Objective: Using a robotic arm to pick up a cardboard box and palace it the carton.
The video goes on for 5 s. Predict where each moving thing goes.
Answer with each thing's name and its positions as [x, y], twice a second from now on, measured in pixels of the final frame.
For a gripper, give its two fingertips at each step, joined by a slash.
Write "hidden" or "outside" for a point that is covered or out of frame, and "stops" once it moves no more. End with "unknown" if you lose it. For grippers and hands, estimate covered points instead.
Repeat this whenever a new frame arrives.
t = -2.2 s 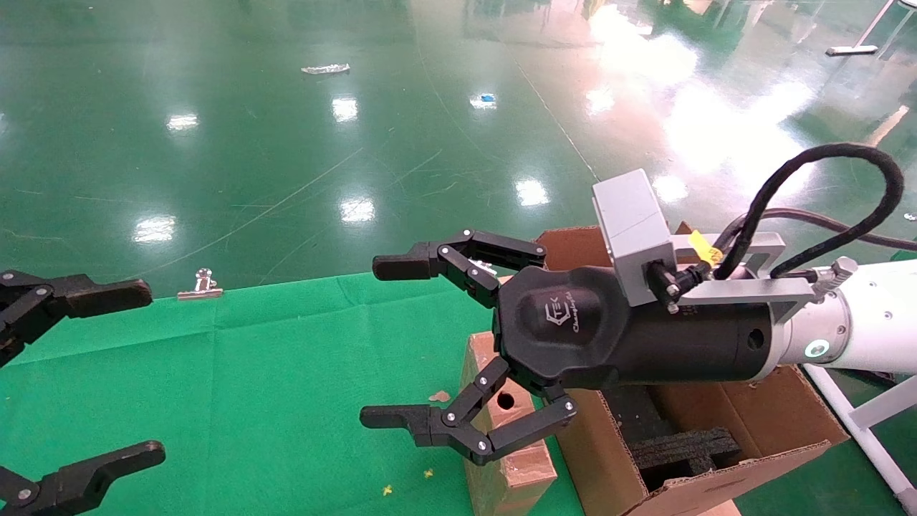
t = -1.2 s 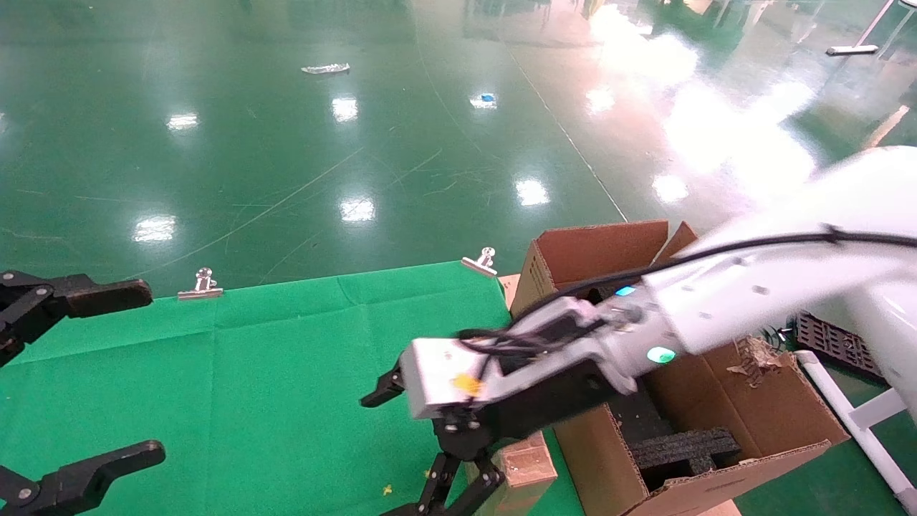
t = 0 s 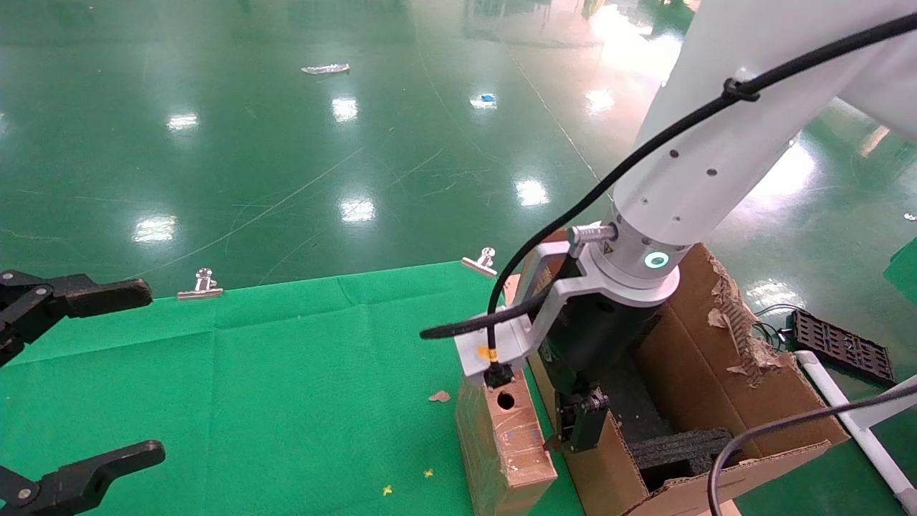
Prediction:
small brown cardboard box: [503, 424] [503, 424] [503, 424] [508, 423] [502, 358] [486, 251] [638, 179] [703, 263] [717, 335] [702, 359] [689, 372]
robot's left gripper: outside/[33, 363] outside/[33, 363] outside/[33, 363] outside/[35, 364] [57, 499]/[51, 374] [76, 456]/[73, 399] [80, 432]/[79, 418] [80, 429]/[79, 421] [80, 436]/[78, 415] [73, 467]/[68, 392] [51, 507]/[46, 370]
robot's right gripper: [537, 438]/[515, 368] [503, 438]/[530, 383] [489, 452]/[527, 410] [497, 453]/[532, 411] [505, 452]/[530, 421] [490, 321]/[502, 310] [636, 199]/[645, 194] [713, 292]/[723, 288] [724, 330]/[734, 328] [701, 368]/[711, 366] [690, 377]/[699, 375]

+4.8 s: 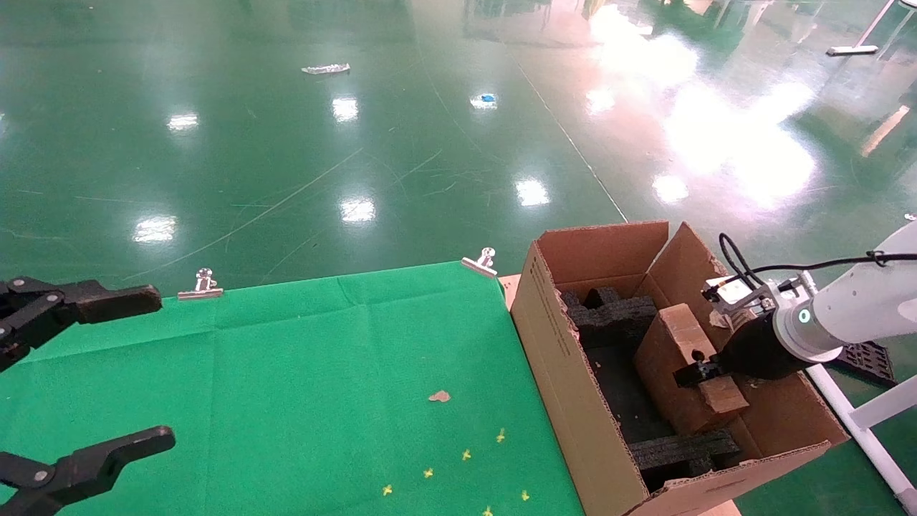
small brown cardboard box: [689, 371] [688, 374] [686, 377] [672, 382] [661, 386] stops
robot's left gripper: [61, 492]/[55, 377] outside/[36, 364] stops
robot's right gripper: [689, 378]/[698, 376] [697, 378]/[707, 375] [693, 376]/[714, 370] [674, 278]/[710, 263] [651, 211]/[693, 185] [562, 248]/[594, 213] [475, 298]/[498, 249] [410, 352]/[424, 280] [382, 410]/[388, 300] [383, 424]/[386, 303] [382, 421]/[386, 303]

